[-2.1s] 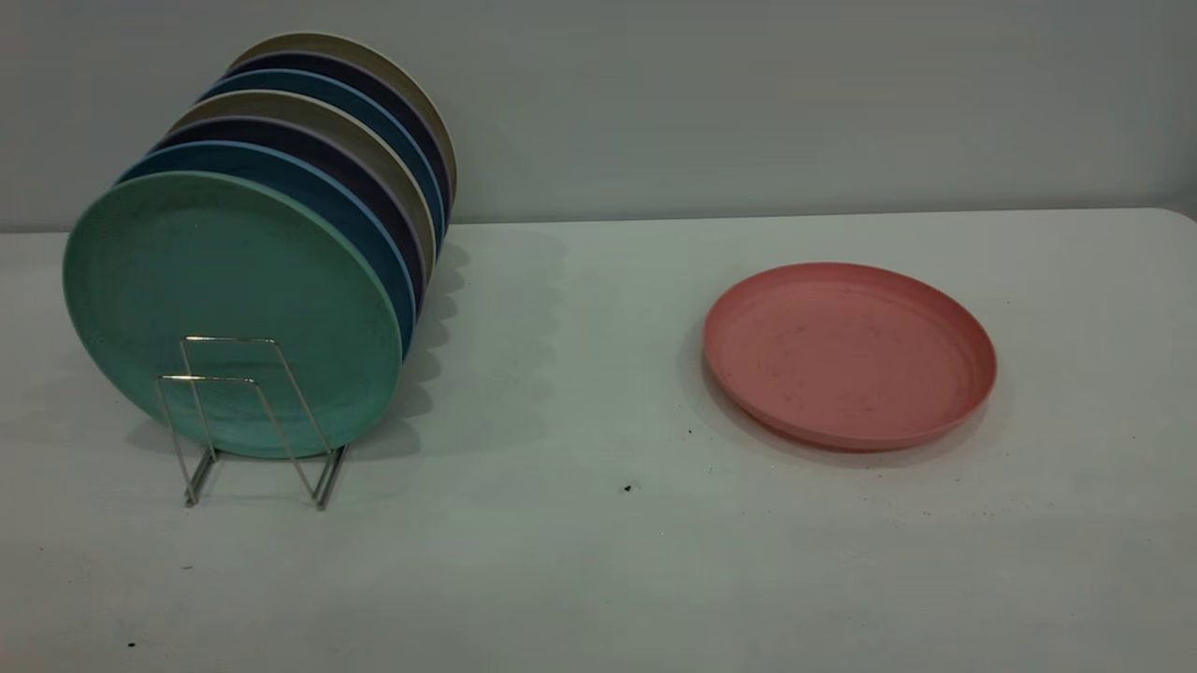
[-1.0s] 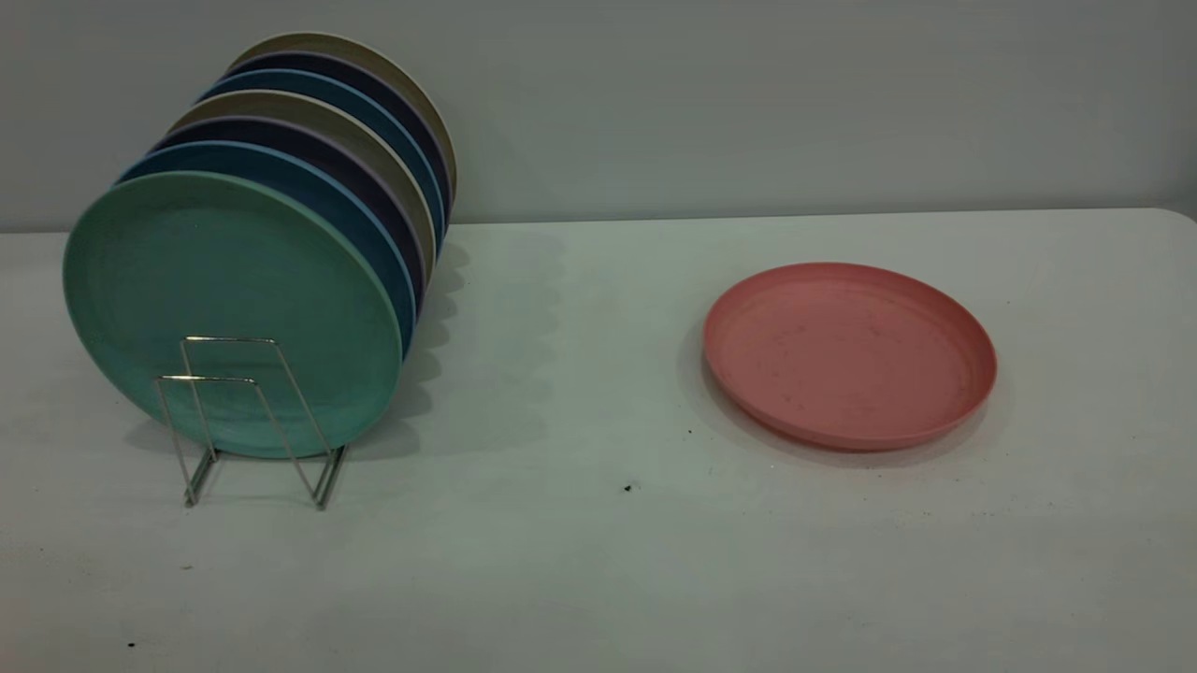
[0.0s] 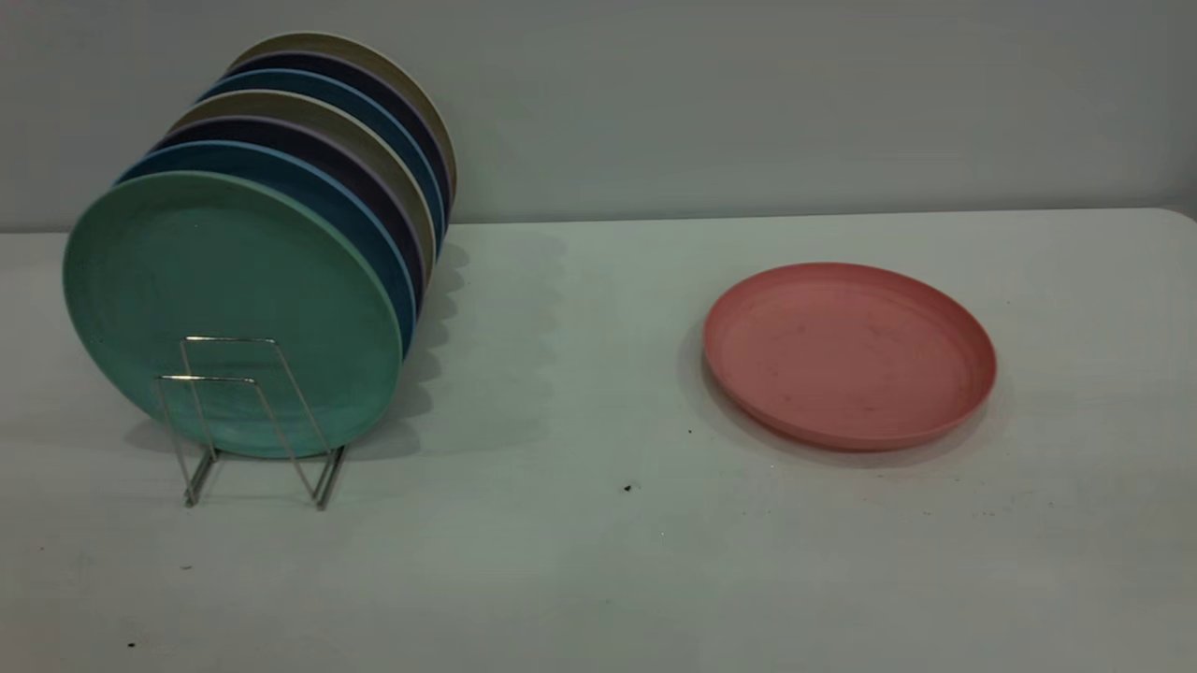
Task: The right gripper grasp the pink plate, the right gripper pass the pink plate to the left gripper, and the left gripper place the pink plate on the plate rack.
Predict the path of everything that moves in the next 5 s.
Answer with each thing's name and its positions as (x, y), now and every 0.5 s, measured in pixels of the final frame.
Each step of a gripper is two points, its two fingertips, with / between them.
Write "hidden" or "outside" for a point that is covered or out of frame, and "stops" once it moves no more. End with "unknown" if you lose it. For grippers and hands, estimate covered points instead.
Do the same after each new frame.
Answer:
pink plate: (849, 355) (849, 355) (849, 355) (849, 355) (849, 355) (847, 355) (803, 348) (746, 295) (680, 317) (676, 317) (674, 306)
robot's left gripper: outside outside (104, 107)/(174, 82) (338, 245)/(412, 239) (365, 262)/(440, 250) (366, 266)/(441, 254) (367, 266)/(442, 252) (383, 207)/(461, 175) (441, 221)/(514, 190) (483, 299)/(540, 271) (524, 257)/(536, 251)
robot's right gripper: outside outside (992, 285)/(1064, 294) (973, 304)/(1029, 326) (975, 349)/(1026, 370) (953, 365)/(993, 385) (925, 359)/(926, 360) (863, 309)/(864, 311) (802, 323)/(803, 324) stops

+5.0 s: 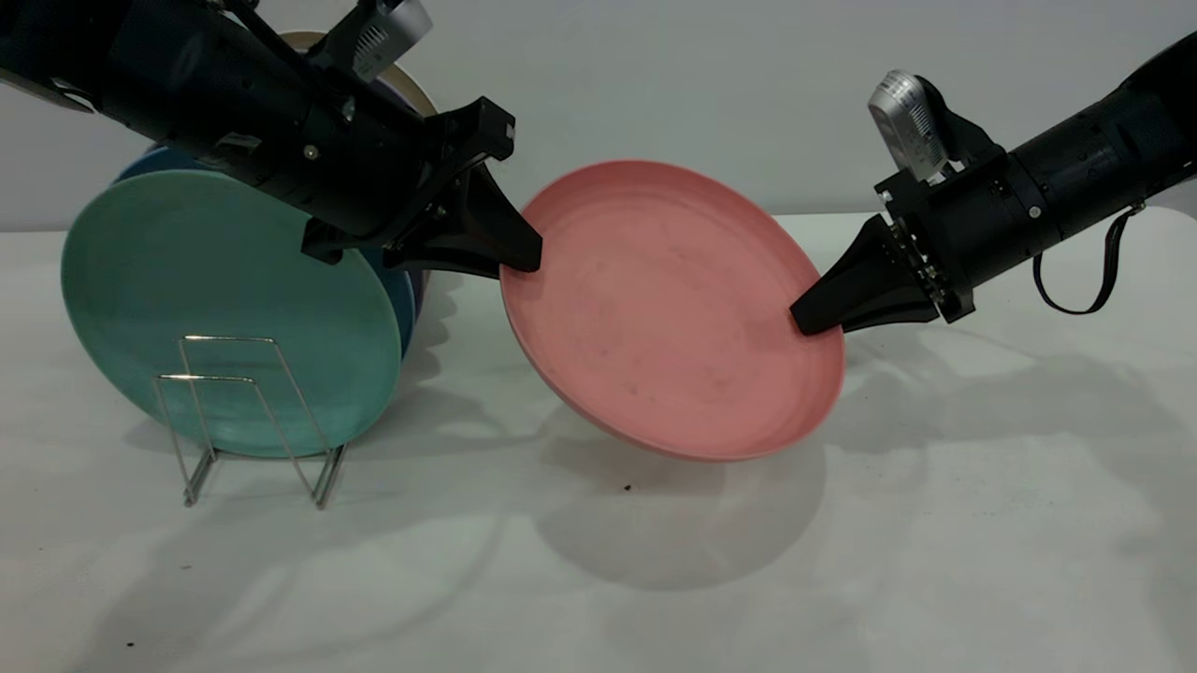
pink plate: (671, 310) (706, 258) (607, 182) (253, 79) (84, 129) (104, 154) (125, 179) (144, 176) (157, 150) (157, 159) (157, 168)
robot's left gripper: (524, 258)/(536, 252) (533, 254)/(537, 251) (498, 120)/(499, 120) outside outside outside outside (155, 3)/(154, 6) outside outside (154, 11)/(154, 14)
robot's right gripper: (801, 323)/(802, 324) (802, 181)/(822, 214) outside outside outside outside outside outside outside stops

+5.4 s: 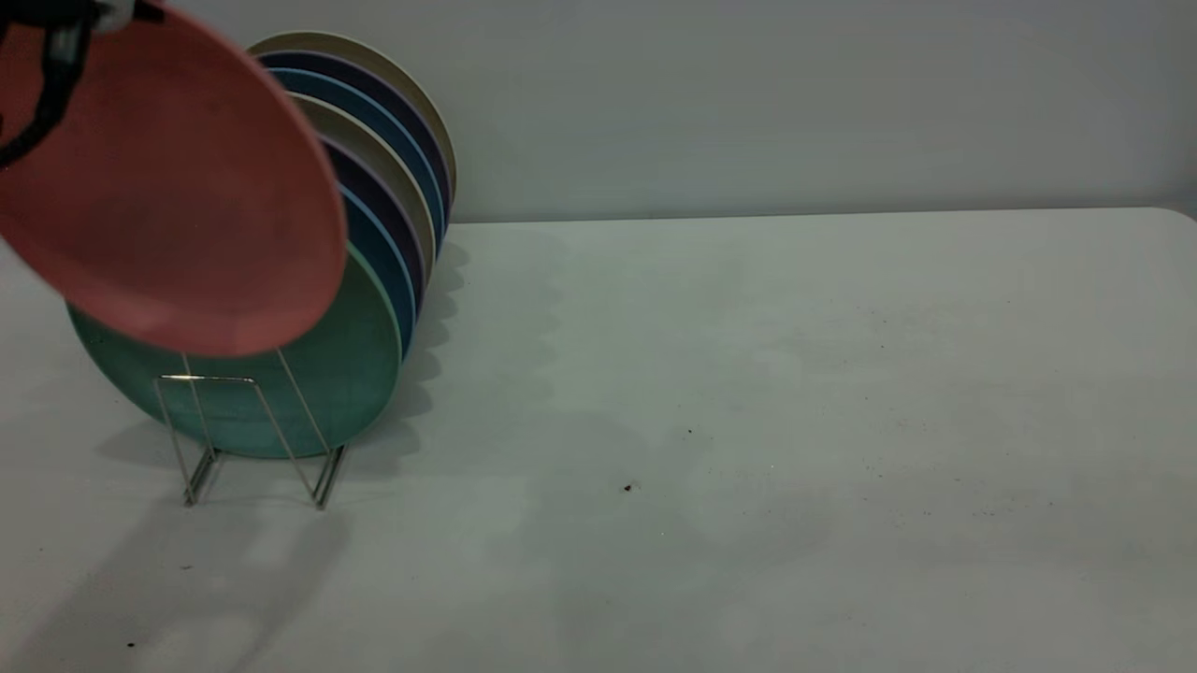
pink plate: (157, 176) (148, 194) (148, 226) (156, 249) (165, 271) (188, 330) (198, 355) stops
robot's left gripper: outside (141, 3)/(141, 6) (134, 56)/(133, 59) (144, 102)/(142, 109) (145, 105)/(142, 119) (145, 81)/(140, 128) (143, 66)/(138, 121) outside/(133, 43) (6, 11)/(59, 33) outside outside

